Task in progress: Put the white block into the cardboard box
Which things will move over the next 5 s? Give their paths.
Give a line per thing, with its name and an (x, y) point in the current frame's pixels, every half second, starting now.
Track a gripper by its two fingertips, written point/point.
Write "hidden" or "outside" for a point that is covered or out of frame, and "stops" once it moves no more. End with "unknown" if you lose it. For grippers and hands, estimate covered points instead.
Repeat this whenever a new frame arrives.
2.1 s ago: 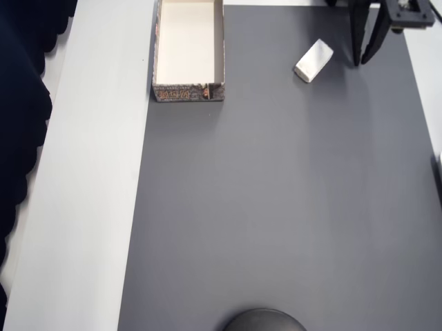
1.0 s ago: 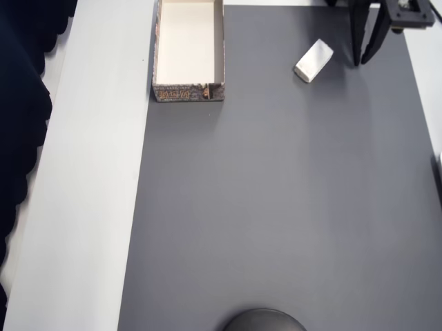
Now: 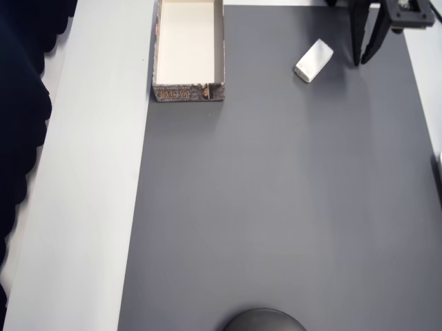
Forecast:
black gripper: (356, 66)/(363, 63) (357, 62)/(364, 60) (352, 42)/(359, 41) (340, 29)/(347, 29) (330, 30)/(336, 33) (323, 36)/(329, 39) (319, 36)/(331, 47) (314, 36)/(343, 61) (306, 38)/(338, 61) (302, 44)/(333, 65) (301, 49)/(332, 69)

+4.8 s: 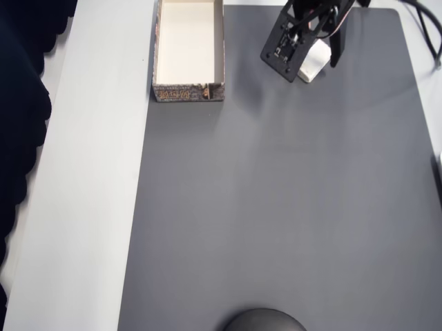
white block: (314, 61) (314, 61) (314, 61) (314, 61) (312, 60) (311, 60) (311, 55) (310, 43) (265, 30) (220, 16) (205, 13)
black gripper: (301, 48)/(333, 67) (300, 52)/(331, 72) (301, 53)/(328, 72) (302, 54)/(326, 72) (302, 55)/(324, 71) (302, 55)/(321, 69) (302, 50)/(320, 63) (302, 38)/(319, 51) (258, 23)/(273, 37) (213, 7)/(226, 23) (196, 5)/(212, 20)

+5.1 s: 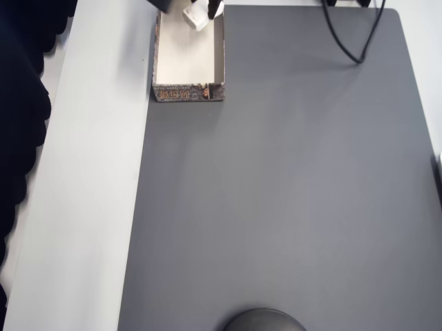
white block: (203, 12) (200, 11) (194, 24) (190, 40) (189, 49) stops
black gripper: (194, 5)/(211, 19) (189, 11)/(210, 12) (183, 25)/(204, 24) (179, 40)/(200, 38) (177, 48)/(203, 45) (173, 45)/(213, 42) (168, 37)/(217, 36) (174, 8)/(225, 16) (237, 24)/(267, 30) (290, 34)/(306, 36) (326, 32)/(339, 32)

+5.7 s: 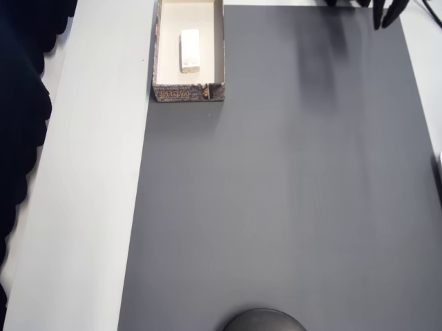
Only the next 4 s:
black gripper: (376, 29)/(384, 27) (373, 52)/(380, 50) (369, 64)/(375, 62) (367, 68)/(373, 66) stops

